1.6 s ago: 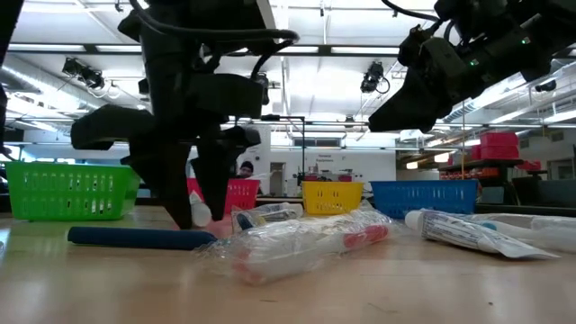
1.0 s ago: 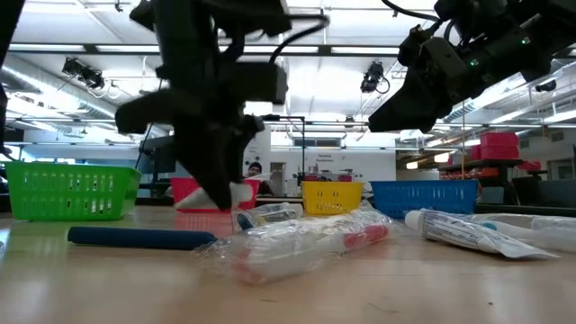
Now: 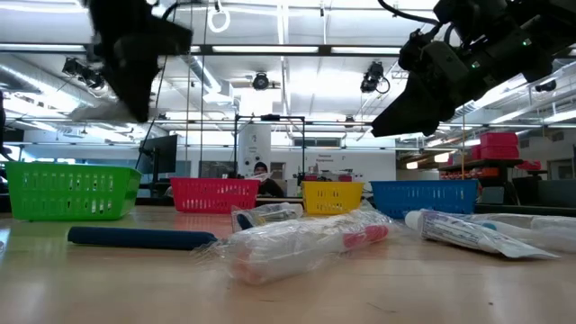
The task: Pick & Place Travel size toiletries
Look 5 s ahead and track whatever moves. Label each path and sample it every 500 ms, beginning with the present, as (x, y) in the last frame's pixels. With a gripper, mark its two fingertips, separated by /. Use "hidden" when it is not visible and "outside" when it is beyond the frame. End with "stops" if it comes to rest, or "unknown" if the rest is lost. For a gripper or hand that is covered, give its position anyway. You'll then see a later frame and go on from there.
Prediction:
wrapped red and white toothbrush: (304, 247) (304, 247) (304, 247) (304, 247) (304, 247) (304, 247) (304, 247) (304, 247) (304, 247) (306, 247) (290, 240)
dark blue razor: (155, 236) (155, 236) (155, 236) (155, 236) (155, 236) (155, 236) (155, 236) (155, 236) (155, 236) (155, 236) (141, 235)
robot's left gripper: (137, 124)/(142, 125) (95, 186)/(105, 190) (110, 175)/(126, 179) (230, 101)/(246, 91) (315, 106)/(329, 84) (319, 107)/(331, 87) (319, 106)/(332, 87) (323, 102)/(336, 80) (332, 134)/(345, 105) (325, 207)/(347, 185) (302, 251)/(315, 255)
robot's right gripper: (373, 127)/(373, 132) (372, 126)/(373, 131) (372, 126)/(373, 131) (372, 126)/(373, 131) (372, 125)/(372, 131) (375, 120)/(375, 127) (386, 68)/(378, 89) (409, 100)/(396, 119) (423, 108)/(404, 124) (424, 113)/(404, 127) (424, 113)/(404, 126)

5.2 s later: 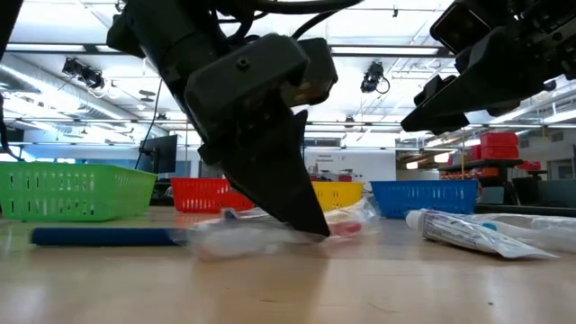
wrapped red and white toothbrush: (279, 235) (279, 168) (263, 124) (240, 134) (241, 173) (243, 176) (239, 180) stops
dark blue razor: (131, 234) (148, 231) stops
white toothpaste tube with blue print: (473, 234) (464, 236) (458, 237) stops
robot's left gripper: (300, 248)/(308, 252) (305, 233)/(308, 233) (262, 105)/(264, 105) (245, 146)/(247, 147) (232, 177)/(234, 178) (231, 176)/(238, 179) (225, 145)/(233, 146) (234, 124)/(241, 122) (235, 121)/(242, 119) (235, 122)/(242, 119) (239, 118)/(246, 115)
robot's right gripper: (424, 113)/(404, 126) (424, 114)/(405, 126) (424, 116)/(407, 129) (427, 122)/(409, 135) (426, 122)/(409, 135) (430, 125)/(412, 141) outside outside outside outside (435, 118)/(434, 118)

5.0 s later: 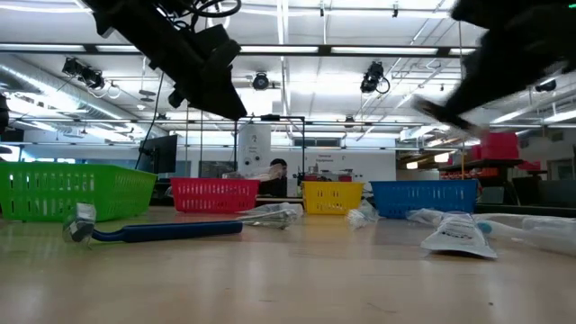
dark blue razor: (151, 230) (151, 230) (151, 230) (151, 230) (151, 230) (151, 230) (151, 230) (159, 230) (193, 213) (248, 175) (302, 137)
wrapped metal nail clipper: (446, 117) (344, 118) (325, 174) hidden hidden hidden hidden hidden hidden hidden hidden
robot's left gripper: (239, 118)/(246, 115) (241, 116)/(248, 113) (241, 116)/(248, 113) (242, 116)/(248, 113) (248, 102)/(253, 94) (270, 125)/(274, 115) (183, 217)/(182, 211) (158, 253)/(149, 260) (228, 194)/(228, 195) (293, 148)/(295, 148) (309, 140)/(310, 140)
robot's right gripper: (435, 118)/(434, 118) (336, 116)/(338, 116) (322, 172)/(325, 173) (309, 158)/(316, 160) (300, 115)/(299, 123) (313, 128)/(310, 136) (327, 136)/(321, 143) (331, 139)/(325, 147) (348, 125)/(334, 136) (336, 117)/(324, 124) (342, 137)/(332, 139)

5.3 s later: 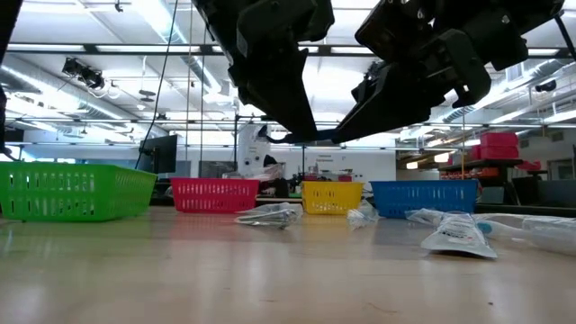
dark blue razor: (304, 136) (309, 144) (328, 150) (372, 114) (396, 159) hidden hidden hidden hidden hidden hidden
small white toothpaste tube: (272, 212) (272, 212) (272, 212) (272, 212) (272, 212) (272, 212) (272, 212) (272, 212) (272, 212) (272, 210) (265, 186)
robot's left gripper: (311, 139)/(313, 138) (310, 138)/(315, 136) (311, 105)/(319, 101) (258, 53)/(264, 51) (276, 111)/(279, 110) (300, 120)/(303, 117) (297, 124)/(300, 122) (285, 171)/(287, 173) (277, 195)/(281, 198) (274, 217)/(278, 221) (281, 193)/(284, 193)
robot's right gripper: (338, 138)/(334, 138) (338, 145)/(337, 145) (354, 158)/(354, 158) (409, 108)/(409, 108) (438, 161)/(439, 161) (428, 179)/(430, 180) (401, 151)/(405, 154) (366, 121)/(368, 127) (362, 131)/(364, 134) (353, 117)/(355, 121) (354, 118)/(355, 122)

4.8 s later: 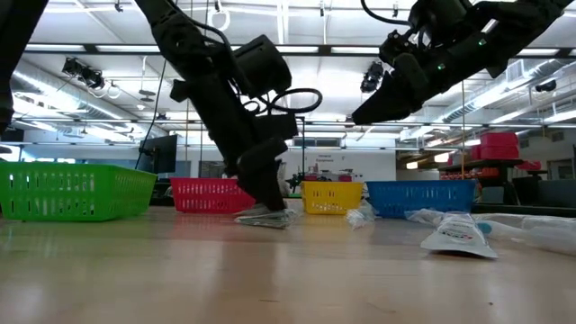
small white toothpaste tube: (273, 210) (238, 149) (144, 104) (94, 137) hidden hidden hidden hidden hidden hidden hidden
wrapped green and white toothbrush: (361, 214) (361, 214) (361, 214) (361, 214) (361, 214) (361, 214) (361, 214) (360, 214) (358, 215) (362, 216) (329, 174)
robot's left gripper: (279, 213)/(282, 214) (260, 149)/(263, 147) (151, 105)/(157, 104) (105, 154)/(111, 155) (120, 163)/(134, 163) (196, 114)/(207, 108) (247, 72)/(257, 59) (248, 70)/(258, 58) (248, 70)/(259, 57) (248, 70)/(258, 57) (247, 79)/(256, 65)
robot's right gripper: (353, 117)/(355, 121) (355, 120)/(356, 124) (359, 126)/(360, 130) (360, 127)/(361, 131) (359, 126)/(360, 130) (358, 125)/(360, 129) (360, 123)/(359, 127) (375, 153)/(357, 155) (371, 228)/(351, 219) (361, 225)/(355, 223) (317, 174)/(317, 174)

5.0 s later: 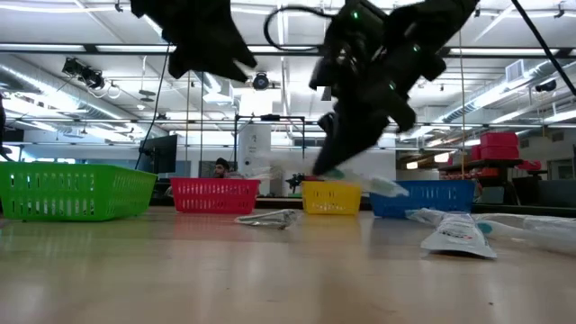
wrapped green and white toothbrush: (329, 174) (311, 138) (306, 136) (304, 137) (303, 137) (299, 140) (270, 123) (229, 95) (215, 107) (220, 140) (223, 160)
robot's left gripper: (247, 79)/(256, 65) (271, 122)/(278, 112) (273, 128)/(276, 118) (276, 134)/(279, 127) (281, 127)/(284, 123) (280, 128)/(281, 127) (254, 117)/(256, 117) (209, 59)/(211, 58) (208, 118)/(210, 117) (209, 153)/(211, 153) (212, 158)/(214, 158)
robot's right gripper: (317, 174)/(317, 174) (300, 137)/(300, 138) (294, 132)/(294, 133) (289, 127)/(289, 127) (290, 127)/(289, 128) (290, 129)/(288, 133) (329, 88)/(327, 93) (336, 94)/(333, 99) (321, 82)/(318, 88) (321, 76)/(317, 84) (323, 80)/(319, 87)

